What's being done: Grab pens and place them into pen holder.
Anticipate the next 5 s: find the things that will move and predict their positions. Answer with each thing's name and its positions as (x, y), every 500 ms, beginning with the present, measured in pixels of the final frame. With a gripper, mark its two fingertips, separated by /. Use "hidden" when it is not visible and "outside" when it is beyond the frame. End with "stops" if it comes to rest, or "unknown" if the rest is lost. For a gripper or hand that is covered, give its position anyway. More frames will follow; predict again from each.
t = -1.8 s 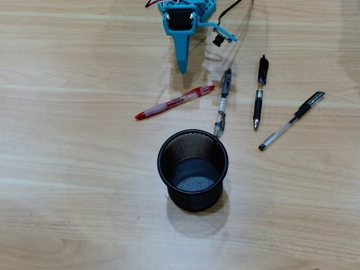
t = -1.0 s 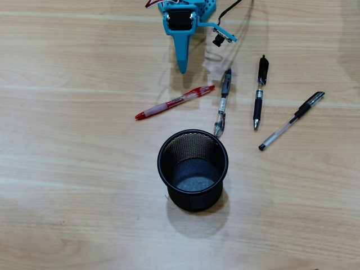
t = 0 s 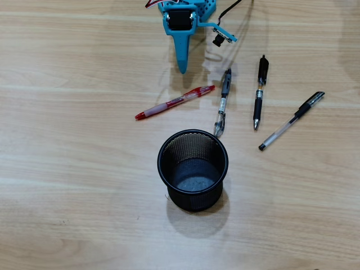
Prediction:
red pen: (175, 103) (175, 103) (175, 103) (175, 103) (175, 103) (175, 103) (175, 103) (175, 103) (170, 86) (166, 70) (161, 53)
blue robot gripper: (183, 73)/(183, 71) (182, 73)/(182, 71) (173, 67)/(174, 65) (175, 63)/(175, 61) (179, 85)/(179, 82) (183, 96)/(181, 87) (186, 108)/(182, 92) (190, 119)/(183, 96) (180, 99)/(177, 83) (171, 78)/(172, 69) (161, 57)/(166, 56)

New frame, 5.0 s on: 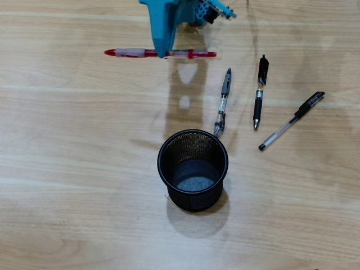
red pen: (161, 53) (177, 59) (190, 78) (202, 120) (197, 169) (187, 172) stops
blue robot gripper: (161, 57)/(166, 56) (171, 66)/(183, 65) (181, 87)/(199, 87) (195, 127)/(209, 127) (193, 136)/(211, 134) (204, 111)/(215, 112) (214, 94)/(222, 95) (223, 80)/(230, 80) (232, 66)/(238, 66) (222, 79)/(236, 80) (211, 92)/(235, 95)

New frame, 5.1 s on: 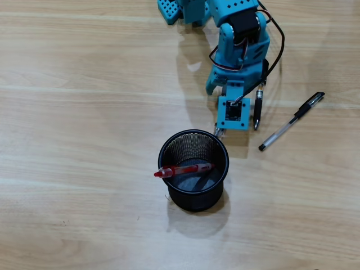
red pen: (184, 170) (184, 170) (184, 170) (184, 170) (184, 170) (184, 170) (184, 170) (184, 169) (183, 165) (182, 162) (182, 162)
clear pen with gray grip: (223, 103) (223, 103) (224, 103) (227, 102) (228, 104) (225, 110) (218, 123) (198, 163) (188, 175) (187, 172) (187, 172)
blue robot gripper: (209, 94)/(235, 98) (213, 95)/(231, 99) (220, 95)/(230, 98) (224, 93)/(231, 95) (224, 99)/(231, 99) (218, 117)/(229, 116) (209, 135)/(224, 133) (183, 157)/(211, 154) (201, 129)/(220, 128) (248, 68)/(253, 69) (274, 40)/(281, 41)

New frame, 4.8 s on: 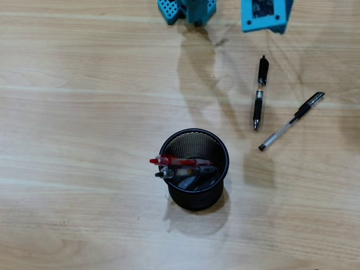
black retractable pen: (260, 92) (260, 92) (260, 92) (260, 92) (260, 92) (261, 93) hidden (260, 89) (247, 96) (226, 108) (207, 123)
blue robot gripper: (276, 32)/(282, 33) (273, 51)/(279, 53) (258, 65)/(275, 67) (242, 75)/(272, 80) (247, 89)/(277, 95) (253, 101)/(279, 103) (258, 101)/(272, 102) (259, 95)/(266, 95) (243, 98)/(252, 98) (219, 109)/(233, 108) (199, 124)/(217, 123)

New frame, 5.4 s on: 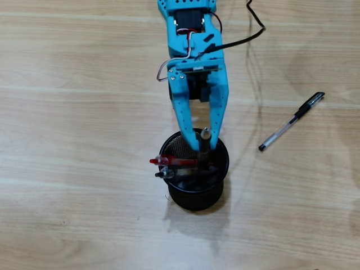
black retractable pen: (205, 148) (187, 170) (175, 178) stops
clear capped pen with black grip: (292, 121) (292, 121) (292, 121) (292, 121) (292, 121) (292, 121) (292, 121) (293, 122) (289, 120) (250, 99) (212, 71)
blue robot gripper: (196, 150)/(213, 148) (206, 142)/(226, 139) (249, 116)/(260, 115) (296, 86)/(303, 86) (292, 92)/(299, 93) (284, 103)/(297, 107) (282, 109)/(301, 118) (289, 109)/(304, 119) (292, 107)/(298, 110) (250, 90)/(259, 92) (202, 79)/(217, 79)

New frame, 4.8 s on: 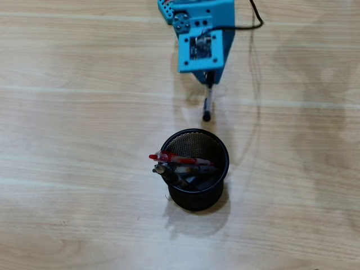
clear capped pen with black grip: (209, 82) (215, 54) (198, 61) (195, 98) (193, 134) (191, 167) (190, 181) stops
blue robot gripper: (204, 83)/(217, 83) (201, 73)/(217, 72) (188, 82)/(204, 81) (188, 117)/(203, 116) (191, 119)/(202, 119) (193, 112)/(200, 112) (191, 93)/(195, 94) (184, 67)/(186, 68) (184, 71)/(185, 70) stops

